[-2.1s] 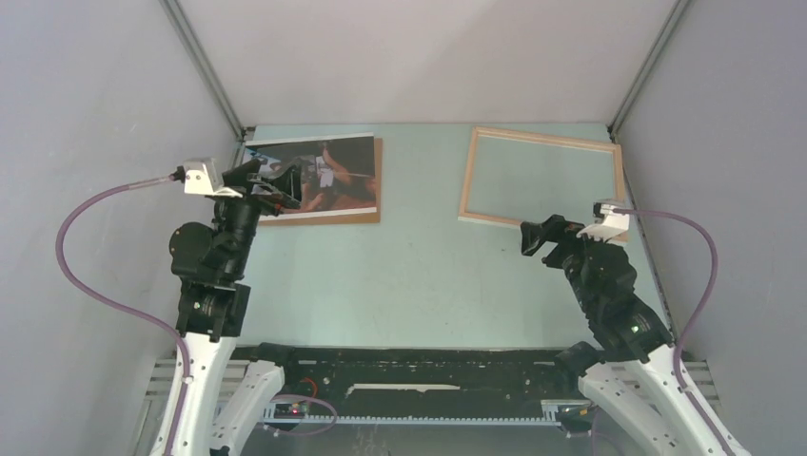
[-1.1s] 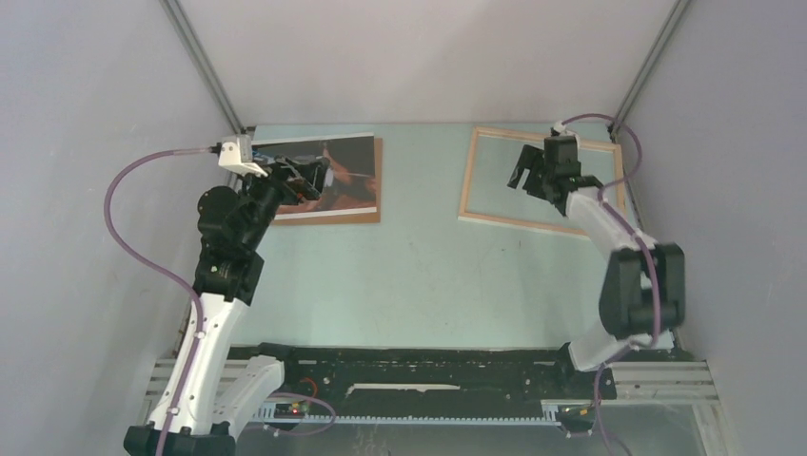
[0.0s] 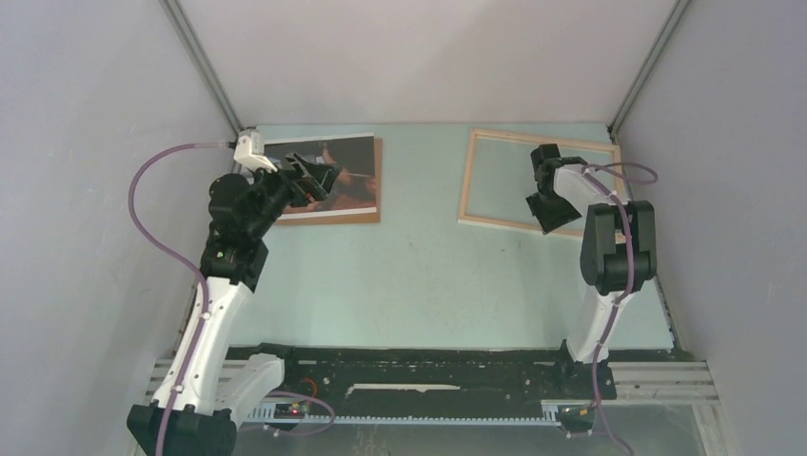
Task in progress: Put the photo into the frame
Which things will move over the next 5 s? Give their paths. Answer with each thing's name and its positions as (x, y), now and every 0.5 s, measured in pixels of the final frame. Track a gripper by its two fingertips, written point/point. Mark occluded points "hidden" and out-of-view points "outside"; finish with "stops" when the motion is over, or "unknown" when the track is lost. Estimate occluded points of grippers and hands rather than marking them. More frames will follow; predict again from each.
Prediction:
wooden picture frame: (545, 183) (544, 183) (514, 213) (481, 242) (484, 228) stops
robot's left gripper: (311, 170)/(338, 164) (313, 170)/(340, 165) (310, 168)/(337, 164) (309, 167)/(337, 162) (308, 168)/(336, 163) (316, 180)/(347, 171) (312, 192)/(337, 171) (326, 206)/(346, 185) stops
robot's right gripper: (539, 216)/(548, 233) (536, 227)/(539, 233) (537, 265)/(542, 269) (547, 267)/(551, 269) (540, 213)/(562, 217) (424, 160)/(442, 168) (389, 179)/(399, 186) (384, 186)/(398, 195) (381, 191)/(393, 199) (377, 190)/(383, 197) (375, 185)/(378, 189)

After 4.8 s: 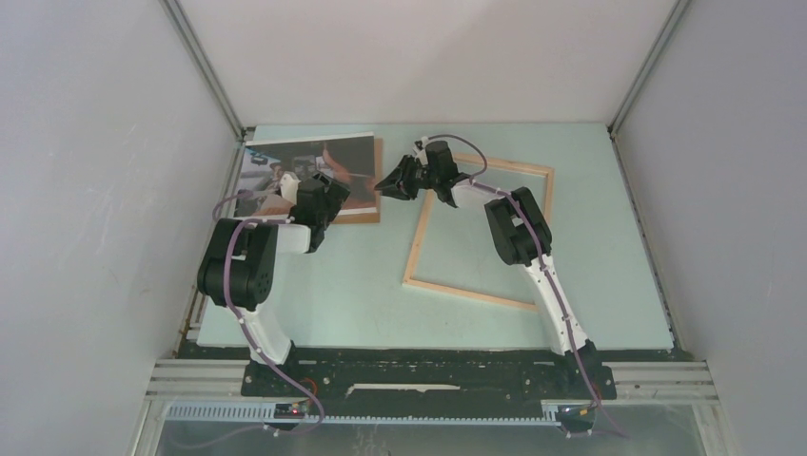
clear plastic sheet: (309, 179) (309, 179) (333, 193) (397, 226) (412, 238) (412, 236) (412, 233) (416, 219) (420, 207) stops
robot's left gripper: (330, 209)/(345, 185) (328, 206)/(345, 183) (311, 194)/(331, 174) (324, 229)/(345, 212) (333, 242)/(354, 228) (324, 237)/(351, 227) (323, 252)/(350, 243) (321, 248)/(350, 240) (321, 248)/(350, 236) (322, 240)/(352, 232) (333, 245)/(362, 244)
robot's right gripper: (376, 188)/(380, 192) (377, 188)/(377, 188) (399, 200)/(399, 200) (457, 240)/(457, 240) (475, 256)/(476, 258) (471, 239)/(475, 245) (467, 241)/(467, 241) (471, 209)/(471, 209) (484, 177)/(497, 181) (470, 202)/(488, 214) (432, 229)/(439, 240)

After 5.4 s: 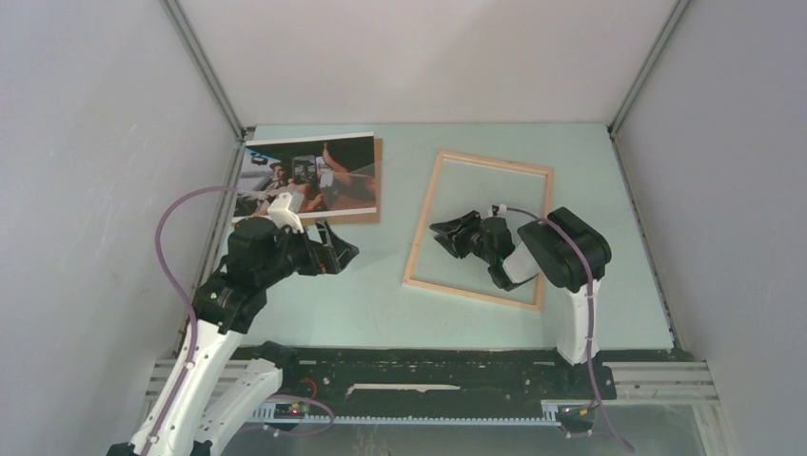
clear plastic sheet: (420, 209) (422, 208) (440, 212) (457, 217) (468, 222) (468, 222) (468, 222) (469, 222) (475, 223) (483, 225) (486, 225)
robot's left gripper: (326, 248)/(356, 248) (324, 249)/(354, 249) (331, 245)/(361, 243) (355, 244)/(384, 238) (350, 234)/(379, 222) (370, 228)/(395, 215) (383, 240)/(406, 227) (390, 245)/(414, 232) (378, 247)/(403, 235) (379, 253)/(404, 241) (381, 257)/(406, 245)
robot's right gripper: (432, 225)/(436, 234) (437, 216)/(437, 218) (462, 212)/(462, 212) (482, 199)/(482, 199) (486, 203)/(489, 207) (484, 207)/(488, 216) (480, 209)/(483, 217) (474, 212)/(474, 212) (503, 218)/(503, 218) (516, 225)/(516, 225) (518, 221)/(518, 221)

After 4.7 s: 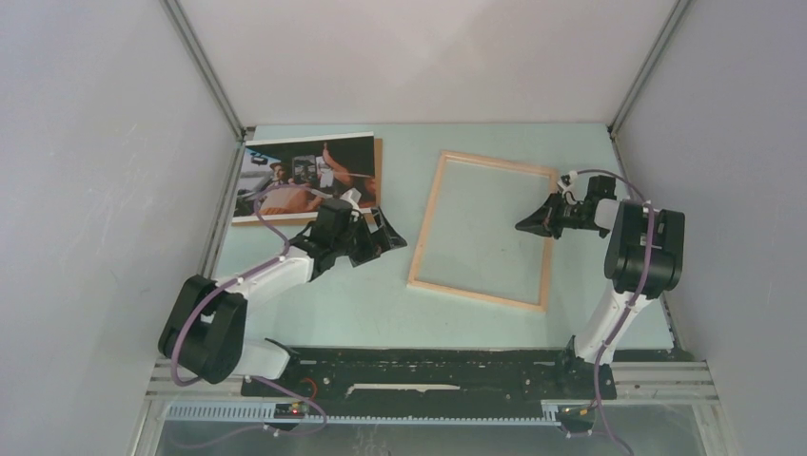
wooden picture frame: (489, 228) (490, 228) (505, 229) (506, 229) (506, 229) (506, 229) (501, 229) (493, 229) (479, 233) (473, 236) (473, 236)
clear plastic sheet: (485, 225) (487, 224) (500, 223) (501, 214) (509, 209) (521, 206) (513, 205) (499, 206) (481, 206) (474, 210) (473, 213)
robot's left gripper: (380, 255)/(405, 243) (383, 257)/(408, 244) (388, 249)/(412, 237) (390, 248)/(414, 236) (407, 243)/(425, 236) (420, 248)/(435, 244) (428, 249)/(439, 246) (410, 243)/(418, 240) (397, 253)/(406, 250) (398, 257)/(402, 255) (399, 257)/(402, 255)
robot's right gripper: (518, 225)/(518, 225) (519, 218)/(519, 218) (532, 212)/(532, 212) (529, 199)/(529, 199) (547, 193)/(547, 193) (573, 195)/(573, 195) (561, 196)/(561, 196) (538, 195)/(538, 195) (519, 192)/(519, 192) (514, 197)/(514, 197) (512, 204)/(512, 204)

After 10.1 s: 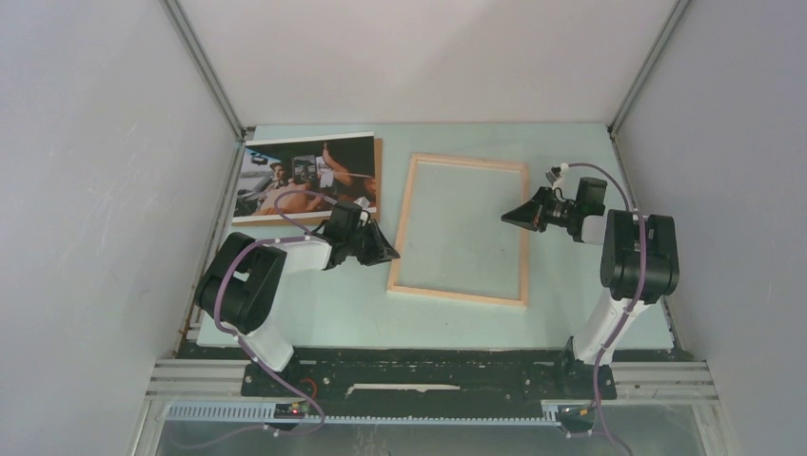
robot's left gripper: (395, 258)/(398, 256) (395, 257)/(398, 256) (395, 257)/(399, 255) (396, 257)/(399, 256) (396, 258)/(399, 256) (396, 258)/(399, 256) (392, 263)/(400, 259) (387, 265)/(406, 255) (360, 249)/(387, 238) (308, 205)/(329, 181) (300, 190)/(313, 163)
robot's right gripper: (501, 216)/(501, 216) (496, 215)/(496, 215) (491, 221)/(491, 222) (486, 221)/(503, 235) (488, 228)/(516, 236) (495, 227)/(525, 233) (502, 213)/(527, 223) (494, 243)/(519, 252) (478, 239)/(504, 245) (402, 205)/(420, 214) (359, 181)/(376, 189)

